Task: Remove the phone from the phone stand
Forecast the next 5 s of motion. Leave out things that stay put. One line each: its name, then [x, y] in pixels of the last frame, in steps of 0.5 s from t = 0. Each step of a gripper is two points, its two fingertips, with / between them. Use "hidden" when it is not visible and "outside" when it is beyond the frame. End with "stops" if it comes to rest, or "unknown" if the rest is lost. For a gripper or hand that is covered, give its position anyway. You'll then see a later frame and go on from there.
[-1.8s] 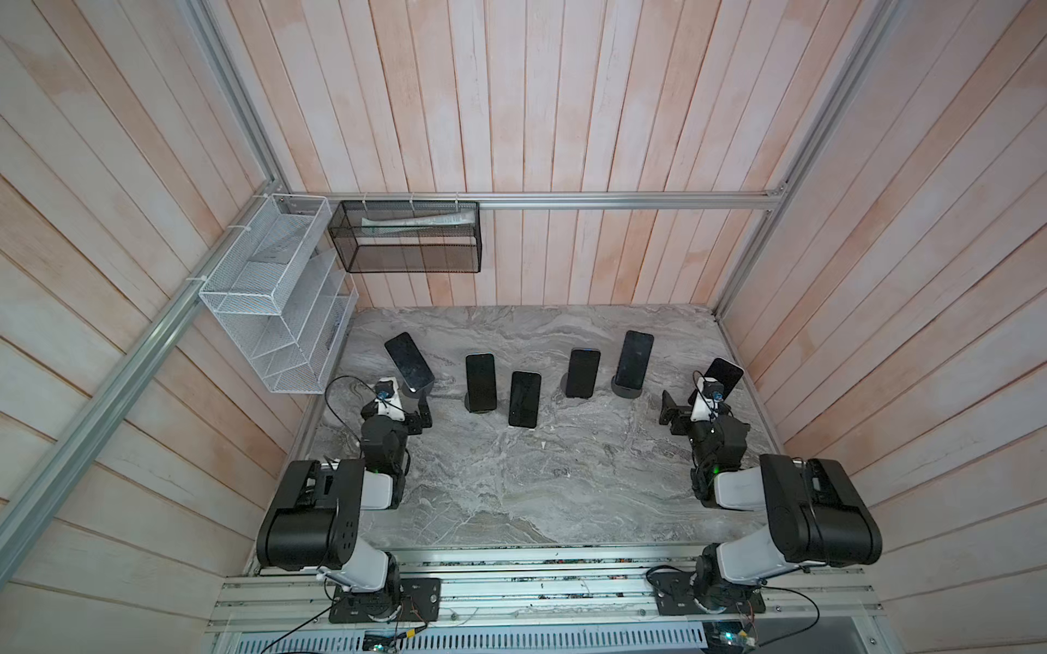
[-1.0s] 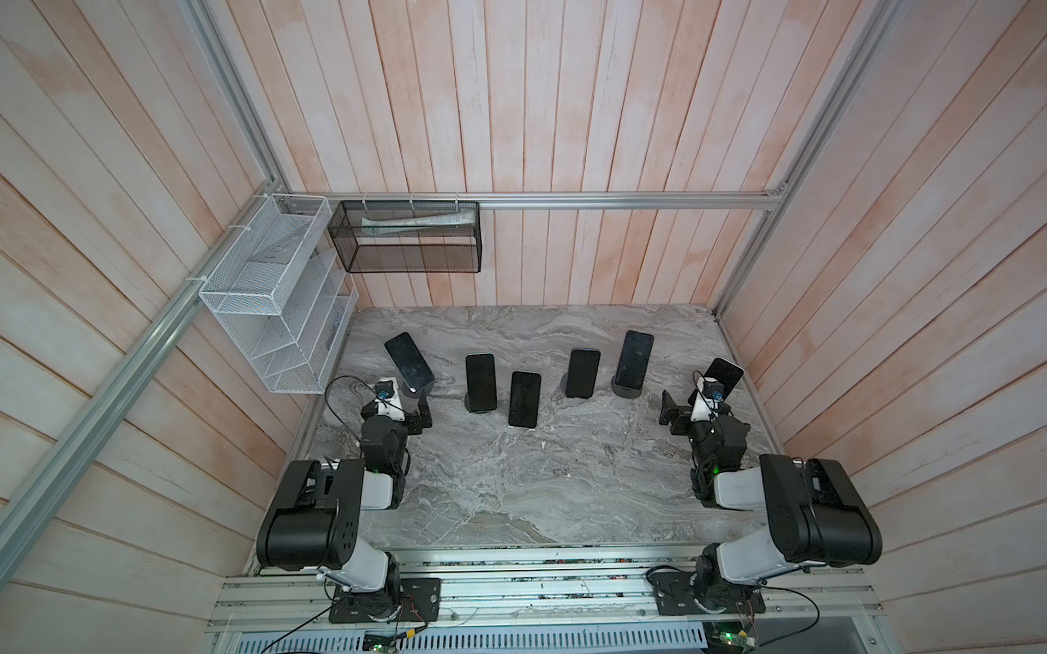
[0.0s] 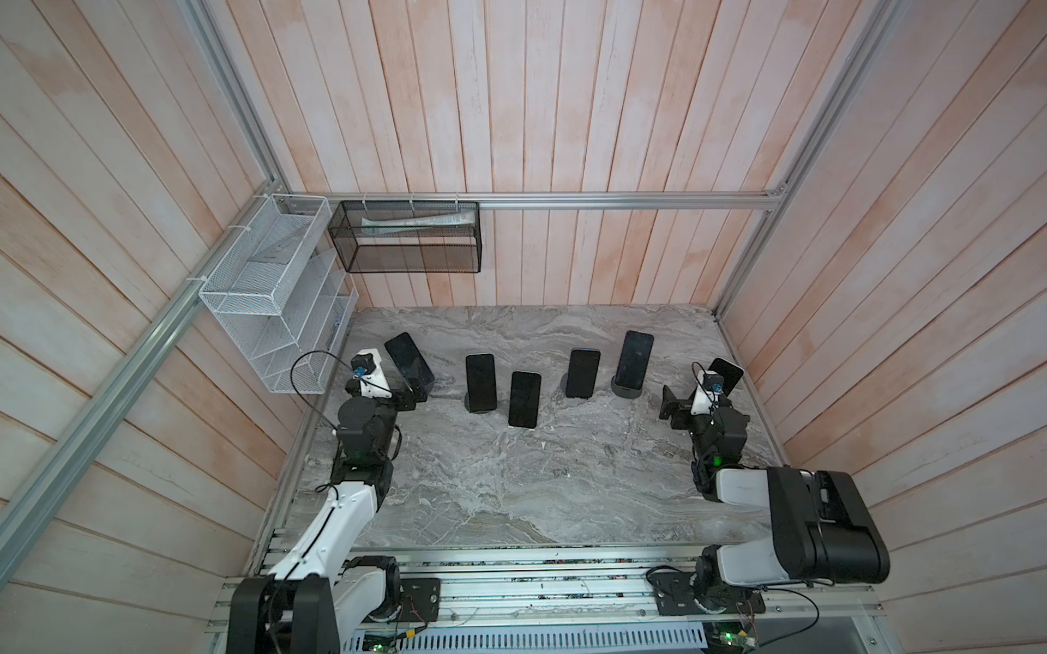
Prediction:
left gripper: [371, 373]/[420, 381] [370, 363]/[414, 362] [406, 358]/[444, 359] [452, 361]/[477, 368] [467, 364]/[485, 371] stops
right gripper: [664, 386]/[708, 387] [686, 357]/[717, 354] [705, 384]/[728, 379] [710, 424]/[731, 420] [707, 429]/[728, 426] [708, 428]/[728, 425] [710, 424]/[729, 422] [711, 421]/[731, 419] [727, 424]/[747, 419] [718, 413]/[739, 405] [701, 412]/[723, 405]

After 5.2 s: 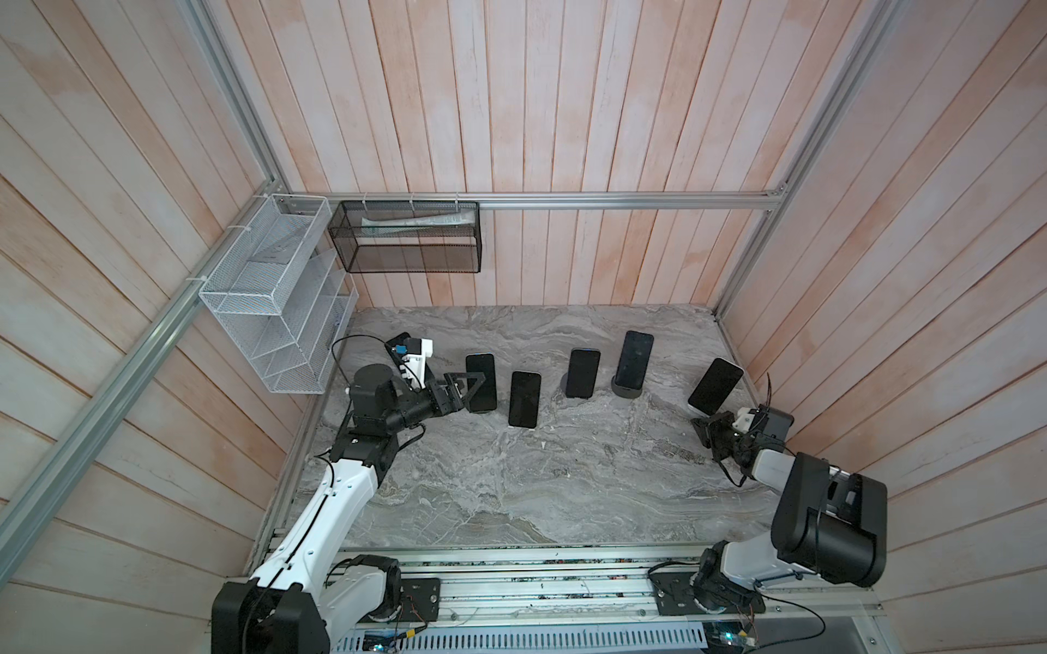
right gripper: [692, 422]/[715, 415] [694, 422]/[717, 417] [698, 420]/[719, 417] [702, 419]/[723, 417] [703, 419]/[725, 417] [712, 420]/[731, 419] [722, 419]/[742, 414] [728, 366]/[748, 356] [709, 355]/[731, 359] [702, 356]/[728, 364] [699, 358]/[728, 367]

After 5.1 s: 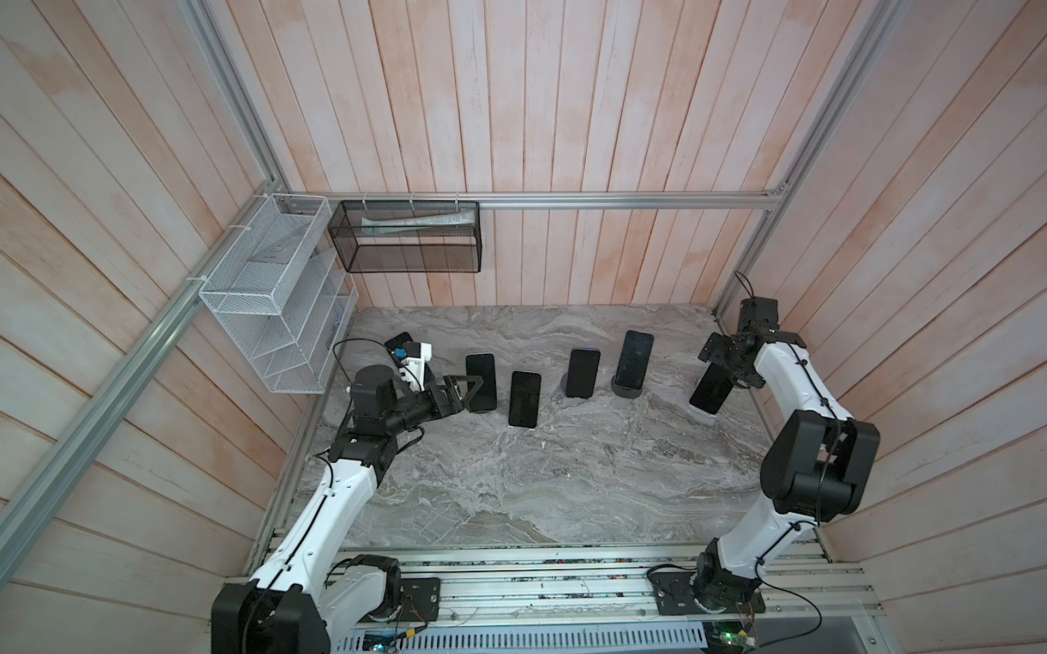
black smartphone: [717, 386] [717, 386] [717, 386] [717, 386] [715, 383] [711, 381] [698, 381] [666, 392] [634, 422] [614, 445] [601, 456]
left gripper: [466, 374]/[483, 381] [466, 374]/[483, 381] [466, 374]/[483, 381] [466, 374]/[483, 381] [467, 374]/[483, 381] [468, 374]/[484, 381] [468, 373]/[484, 380] [468, 378]/[484, 384] [469, 392]/[485, 397] [472, 398]/[487, 405] [479, 403]/[493, 409]
right gripper: [699, 358]/[728, 368] [699, 363]/[730, 373] [700, 366]/[731, 378] [703, 368]/[731, 379] [702, 365]/[729, 377] [698, 363]/[726, 374] [684, 364]/[714, 373] [651, 376]/[683, 381] [618, 407]/[651, 410] [597, 428]/[630, 430] [584, 436]/[617, 438]

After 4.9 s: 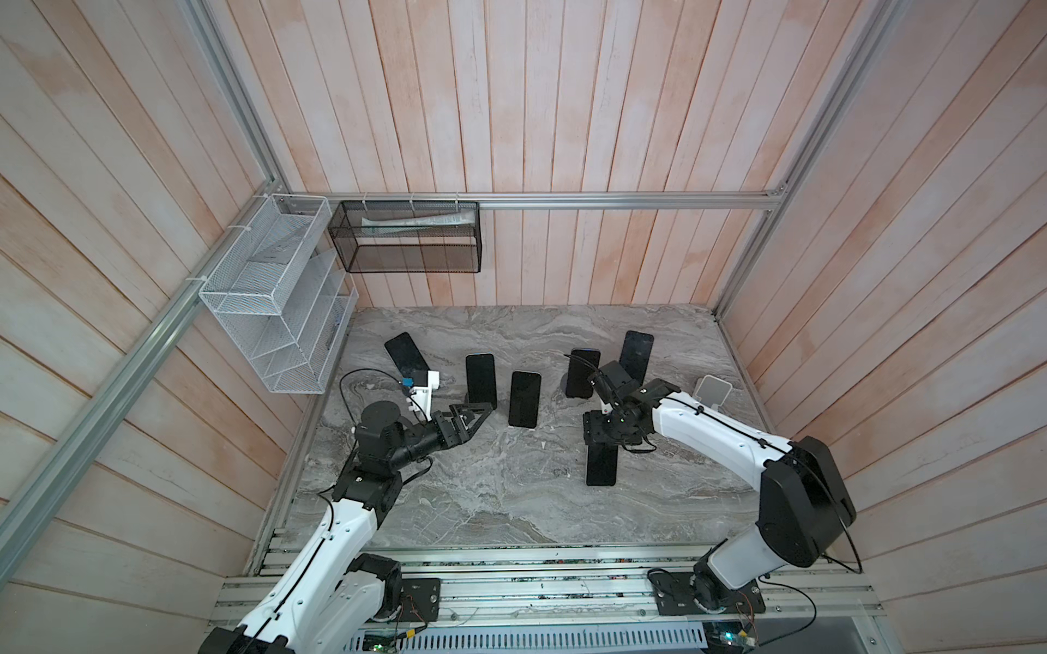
left gripper: [478, 402]/[492, 409] [483, 405]/[497, 410] [484, 407]/[499, 413] [479, 407]/[495, 413] [467, 406]/[484, 412] [445, 393]/[467, 398] [417, 380]/[441, 382] [417, 387]/[439, 390] [452, 383]/[474, 388] [473, 392]/[491, 399] [474, 393]/[492, 399]
right gripper: [586, 435]/[618, 437] [578, 441]/[612, 441] [573, 445]/[610, 445] [575, 441]/[615, 441] [588, 428]/[626, 428] [614, 419]/[647, 422] [638, 401]/[663, 405] [642, 378]/[666, 383] [631, 349]/[661, 355] [622, 338]/[655, 343] [617, 339]/[653, 344]

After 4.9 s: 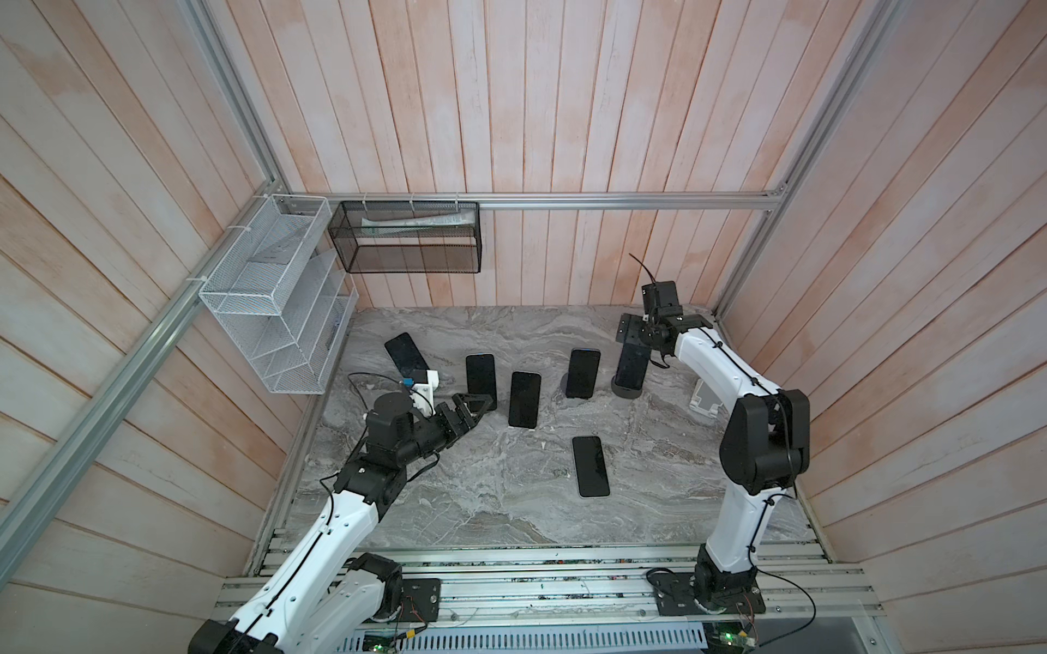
black smartphone: [633, 360] [633, 360] [633, 360] [633, 360] [633, 360] [633, 362] [636, 363] [641, 373] [638, 407] [631, 454] [630, 462]
left gripper: [473, 392]/[491, 399] [477, 394]/[495, 400] [478, 394]/[496, 401] [477, 395]/[495, 402] [476, 396]/[494, 402] [476, 396]/[494, 402] [477, 396]/[495, 402] [480, 393]/[497, 400] [495, 400]/[510, 408] [517, 412]/[530, 422] [515, 410]/[529, 420]
right gripper: [617, 338]/[653, 343] [617, 341]/[653, 346] [617, 343]/[651, 348] [619, 343]/[650, 348] [620, 343]/[649, 348] [620, 346]/[649, 351] [621, 347]/[651, 352] [624, 356]/[655, 360] [621, 389]/[654, 391] [615, 434]/[648, 434] [611, 440]/[646, 440]

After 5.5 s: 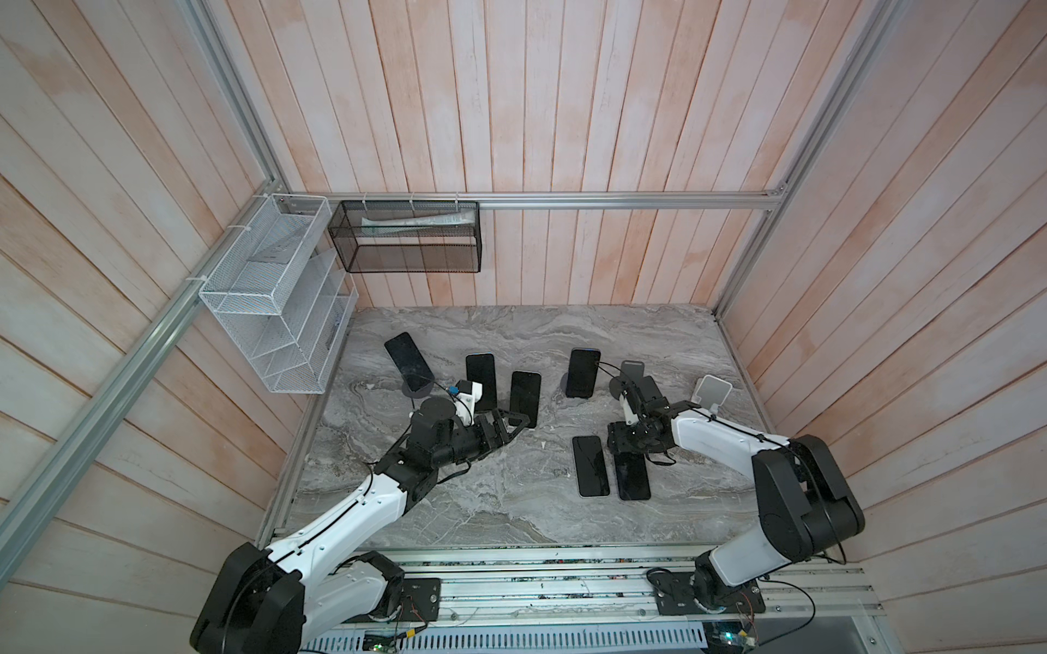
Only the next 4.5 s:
left gripper: [515, 410]/[528, 420] [515, 412]/[528, 421] [515, 412]/[528, 422] [513, 412]/[527, 422] [511, 409]/[526, 418] [506, 395]/[519, 403] [513, 382]/[523, 392] [531, 377]/[540, 385] [543, 375]/[551, 383] [546, 376]/[555, 384]
right gripper: [610, 446]/[646, 446] [609, 444]/[644, 444] [609, 444]/[643, 444] [608, 445]/[644, 445] [607, 441]/[647, 442] [618, 417]/[656, 418] [637, 426]/[665, 431] [635, 425]/[660, 429] stops

